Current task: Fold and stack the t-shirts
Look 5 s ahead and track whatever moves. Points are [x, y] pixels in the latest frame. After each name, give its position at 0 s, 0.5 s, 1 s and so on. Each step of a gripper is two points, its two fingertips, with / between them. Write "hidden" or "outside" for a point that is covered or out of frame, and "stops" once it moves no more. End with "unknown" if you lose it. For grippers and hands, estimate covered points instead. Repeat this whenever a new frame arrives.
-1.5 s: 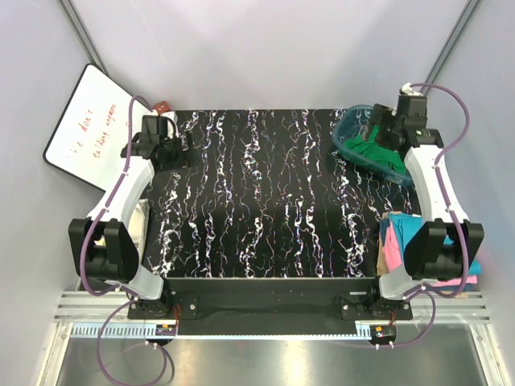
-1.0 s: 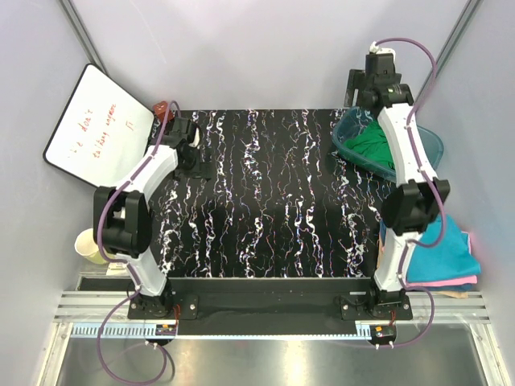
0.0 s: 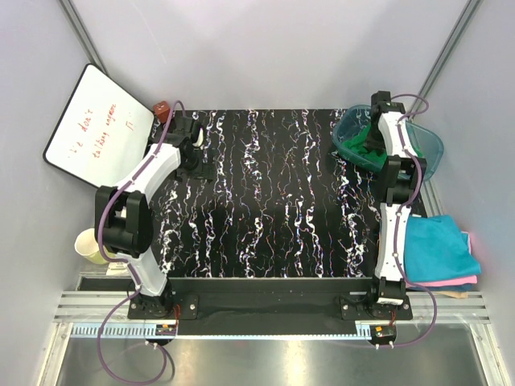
green t-shirt: [381, 147] [344, 157] [307, 167] [289, 202] [284, 202] [283, 202] [263, 191] [242, 179] [229, 160] [288, 159] [254, 144]
robot's left gripper: [183, 181]/[209, 181] [184, 180]/[210, 181] [181, 177]/[209, 178] [177, 167]/[205, 167] [230, 176]/[255, 181] [258, 182]/[275, 185] [267, 163]/[267, 163] [243, 167]/[243, 167] [227, 137]/[227, 137] [296, 129]/[296, 129] [260, 80]/[260, 80]
robot's right gripper: [371, 154]/[377, 156] [380, 144]/[380, 144] [340, 88]/[340, 88] [295, 201]/[295, 201] [275, 193]/[298, 189] [295, 173]/[322, 167] [312, 172]/[338, 167] [304, 172]/[329, 170] [304, 165]/[328, 166] [331, 158]/[355, 162] [340, 156]/[364, 162]

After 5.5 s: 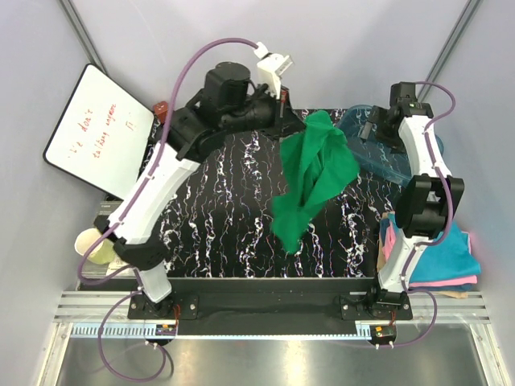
green t-shirt: [313, 173] [272, 207] [261, 211] [260, 211] [260, 211] [260, 211] [260, 211] [260, 211] [260, 211] [260, 211] [262, 215]
robot's left gripper: [304, 124]/[304, 124] [218, 159]/[218, 159] [180, 180]/[207, 174] [225, 164]/[247, 162] [240, 170]/[259, 170] [243, 170]/[243, 170] [226, 155]/[241, 156] [239, 167]/[249, 168] [242, 168]/[242, 168] [229, 166]/[229, 166] [203, 204]/[206, 204]
robot's right gripper: [365, 142]/[390, 152] [349, 155]/[372, 165] [308, 169]/[331, 174] [307, 166]/[330, 172] [303, 177]/[325, 184] [302, 187]/[324, 194] [300, 203]/[323, 211] [300, 200]/[322, 207] [300, 201]/[323, 208] [300, 201]/[323, 208] [301, 208]/[324, 215]

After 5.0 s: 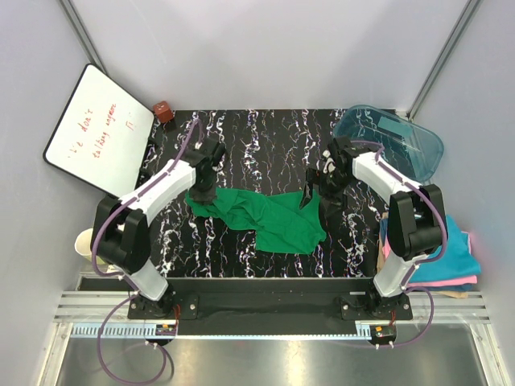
robot's left gripper: [203, 204]/[206, 204] [200, 200]/[223, 204] [217, 204]/[239, 211] [220, 217]/[239, 216] [227, 214]/[239, 213] [231, 194]/[231, 194] [218, 177]/[218, 177] [204, 172]/[204, 172] [203, 173]/[203, 173] [196, 178]/[196, 178] [194, 178]/[194, 178]
robot's right gripper: [301, 208]/[324, 215] [301, 208]/[324, 217] [300, 207]/[323, 215] [302, 209]/[324, 215] [306, 219]/[328, 225] [306, 219]/[328, 225] [306, 221]/[328, 227] [306, 233]/[325, 239] [289, 230]/[314, 224] [273, 250]/[291, 238] [283, 244]/[294, 236]

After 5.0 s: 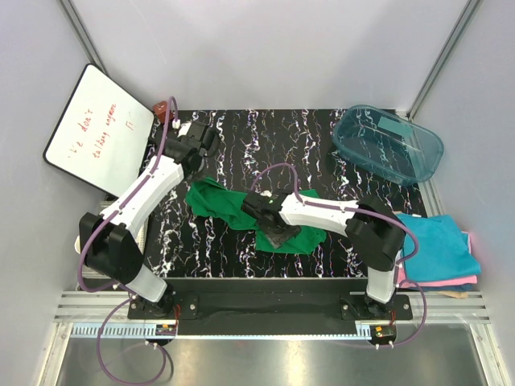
green t-shirt: [260, 214] [260, 214] [259, 213] [259, 213] [259, 213] [260, 213] [263, 210] [270, 202] stops
robot's right gripper: [282, 244]/[294, 236] [288, 239]/[288, 239] [285, 236]/[289, 233] [276, 238]/[280, 235] [277, 233]/[280, 230] [281, 231]/[281, 231] [286, 211]/[286, 211] [312, 168]/[312, 168] [303, 167]/[318, 161] [298, 180]/[312, 174] [298, 187]/[311, 182]

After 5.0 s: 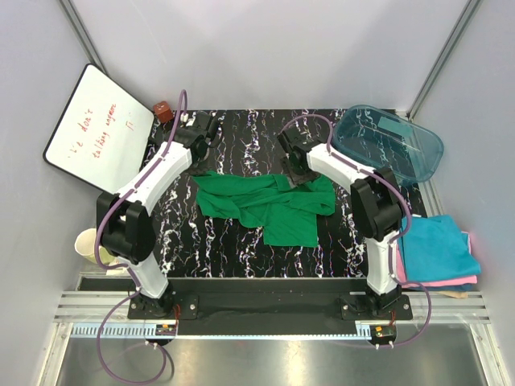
green t-shirt: [270, 203] [270, 203] [269, 198] [268, 188] [256, 189] [241, 200] [241, 198] [244, 190] [244, 186] [250, 169] [256, 149]
robot's left gripper: [195, 173]/[195, 173] [194, 174]/[194, 174] [193, 161]/[193, 161] [177, 151]/[177, 151] [123, 158]/[123, 158] [129, 144]/[129, 144] [168, 141]/[168, 141] [174, 137]/[174, 137] [170, 157]/[170, 157] [144, 123]/[144, 123] [114, 122]/[114, 122]
robot's right gripper: [297, 187]/[311, 181] [304, 187]/[305, 186] [312, 154]/[312, 154] [334, 144]/[334, 144] [361, 149]/[361, 149] [350, 140]/[350, 140] [303, 136]/[303, 136] [301, 119]/[301, 119] [310, 137]/[310, 137] [331, 103]/[331, 103] [372, 81]/[372, 81]

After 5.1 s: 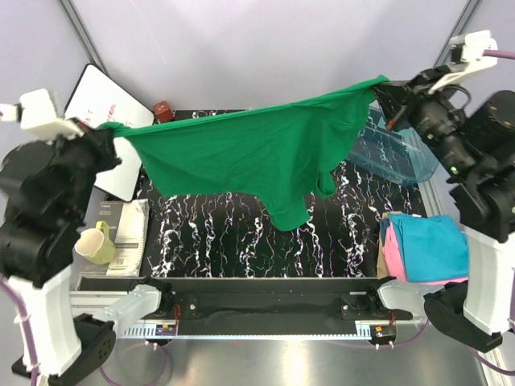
green t-shirt: [256, 147] [260, 173] [263, 204] [257, 203] [254, 205] [253, 213] [253, 218] [253, 219] [253, 219] [253, 219] [256, 213]
robot's left gripper: [109, 126]/[109, 126] [98, 131]/[98, 131] [172, 134]/[172, 134] [184, 145]/[184, 145] [181, 156]/[181, 156] [174, 170]/[174, 170] [161, 183]/[186, 180] [159, 177]/[184, 173] [165, 173]/[191, 171] [179, 172]/[205, 172] [186, 173]/[211, 174]
robot's right gripper: [377, 81]/[377, 81] [398, 89]/[398, 89] [309, 105]/[309, 105] [293, 137]/[293, 137] [299, 137]/[299, 137] [311, 160]/[311, 160] [316, 196]/[316, 196] [313, 205]/[313, 205] [301, 180]/[322, 180] [298, 184]/[298, 184] [293, 172]/[293, 172]

